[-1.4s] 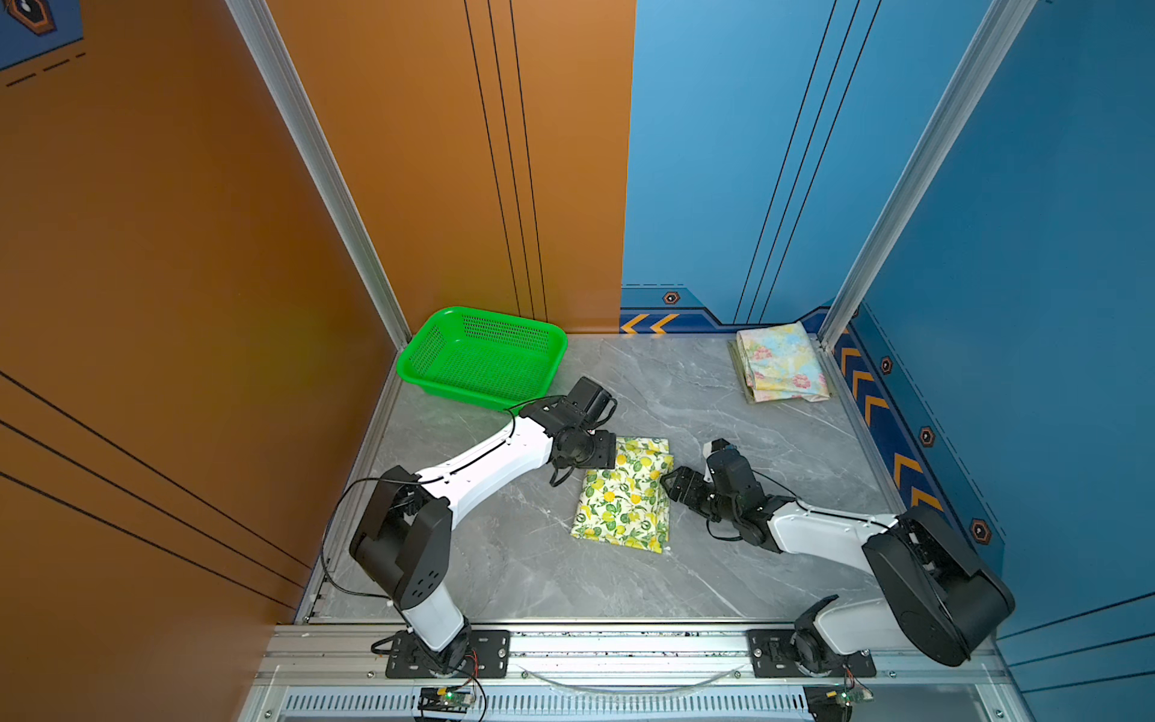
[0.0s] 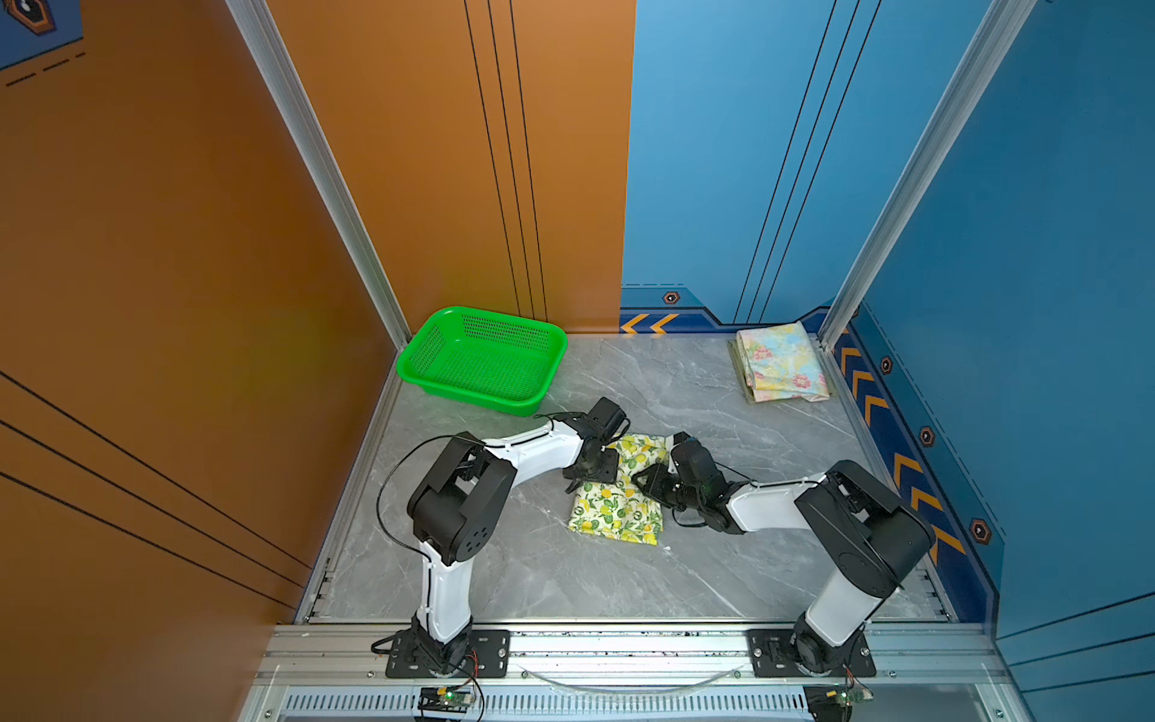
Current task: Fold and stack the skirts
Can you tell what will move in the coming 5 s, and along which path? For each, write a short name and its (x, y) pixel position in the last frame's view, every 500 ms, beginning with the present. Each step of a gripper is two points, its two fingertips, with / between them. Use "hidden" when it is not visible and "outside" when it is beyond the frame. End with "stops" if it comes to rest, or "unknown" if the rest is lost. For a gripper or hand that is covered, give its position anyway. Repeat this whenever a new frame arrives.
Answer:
lemon print skirt: (623, 489) (643, 477) (700, 413) (759, 357) (764, 347) (767, 350) (772, 354) (777, 355) stops
robot's left gripper: (585, 474)/(611, 477) (577, 446)/(612, 446) (564, 418)/(606, 416) (578, 411)/(620, 418) (584, 407)/(624, 416) (583, 408)/(622, 415) (567, 404)/(608, 409) (508, 407)/(555, 408) (447, 438)/(495, 430) (422, 459)/(465, 444) (435, 442)/(476, 433)
robot's right gripper: (634, 481)/(641, 485) (651, 468)/(652, 469) (726, 379)/(727, 380) (797, 326)/(798, 328) (791, 316)/(792, 318) (790, 336)/(791, 338) (801, 352)/(811, 389) (822, 358)/(848, 397) (786, 414)/(834, 435) (774, 439)/(821, 454) (774, 430)/(820, 445)

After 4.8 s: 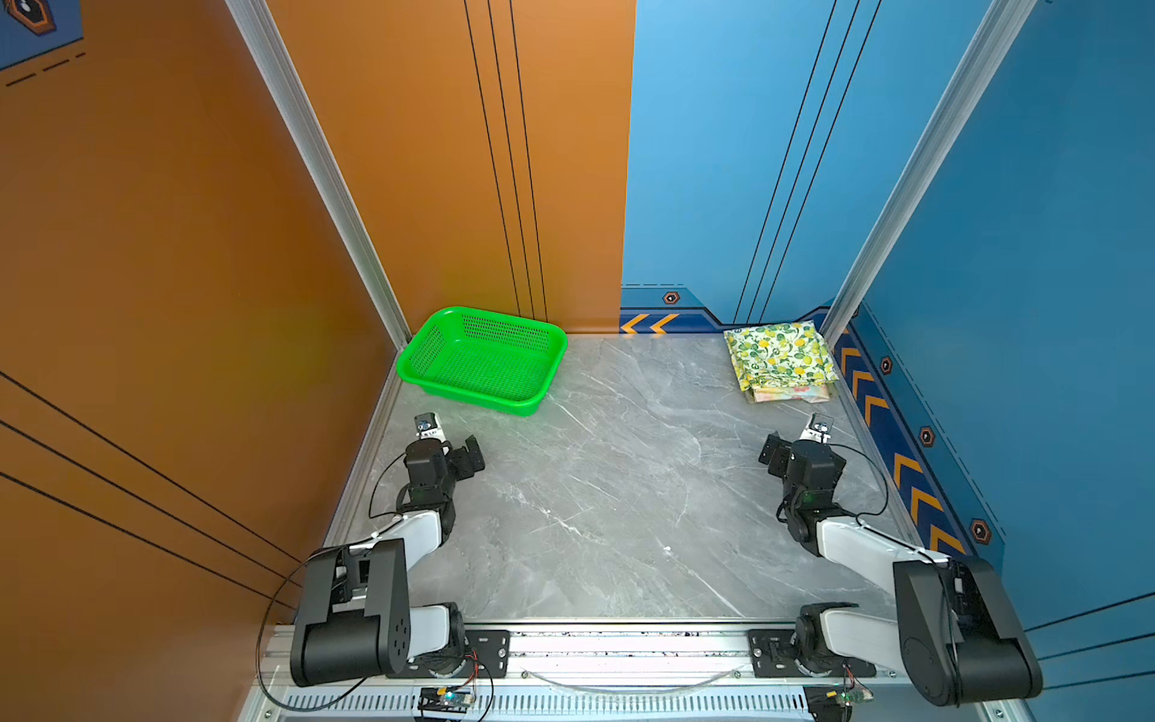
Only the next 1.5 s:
robot's left gripper: (432, 449)/(474, 439) (461, 442)/(503, 441) (456, 434)/(498, 432) (456, 434)/(498, 432)

